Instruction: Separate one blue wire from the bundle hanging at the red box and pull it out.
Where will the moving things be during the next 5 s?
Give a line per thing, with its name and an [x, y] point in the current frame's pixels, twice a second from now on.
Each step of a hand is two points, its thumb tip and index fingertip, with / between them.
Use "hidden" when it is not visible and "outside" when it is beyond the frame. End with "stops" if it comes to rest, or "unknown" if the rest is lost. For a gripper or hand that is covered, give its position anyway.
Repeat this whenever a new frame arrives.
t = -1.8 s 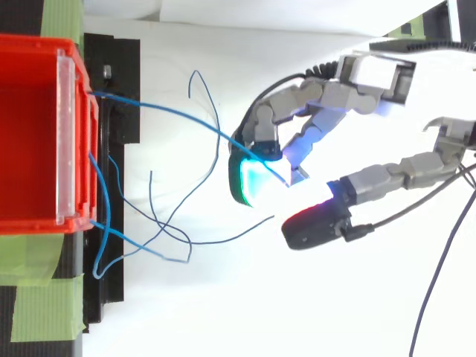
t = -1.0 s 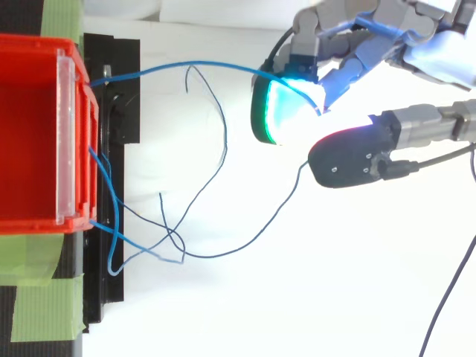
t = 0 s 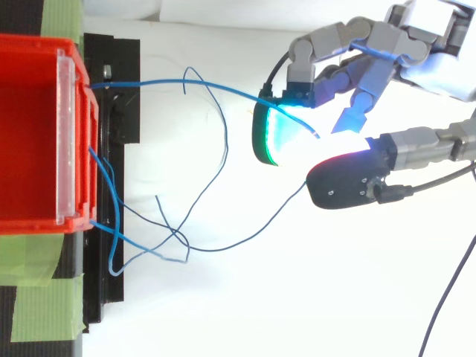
blue wire: [220, 140] [220, 140] [220, 140] [220, 140] [220, 140] [220, 140] [219, 140] [217, 139] [222, 137] [237, 138] [251, 147]
robot hand: [303, 169]/[293, 162] [303, 169]/[293, 162] [303, 169]/[293, 162] [303, 169]/[293, 162] [303, 169]/[293, 162] [303, 169]/[293, 162] [306, 167]/[296, 160] [308, 165]/[299, 158] [311, 169]/[303, 162] [324, 180]/[316, 172] [351, 186]/[342, 179]

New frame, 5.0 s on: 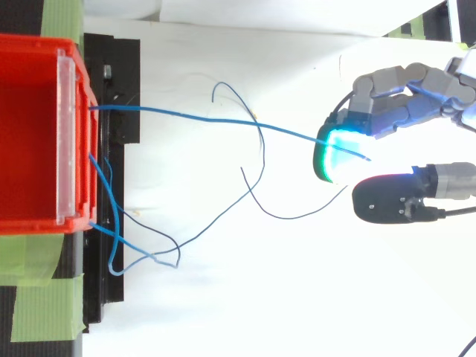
blue wire: [251, 147] [254, 152] stops
robot hand: [351, 186]/[342, 179] [357, 193]/[348, 186] [366, 205]/[355, 200] [366, 209]/[354, 204] [367, 213]/[353, 208] stops

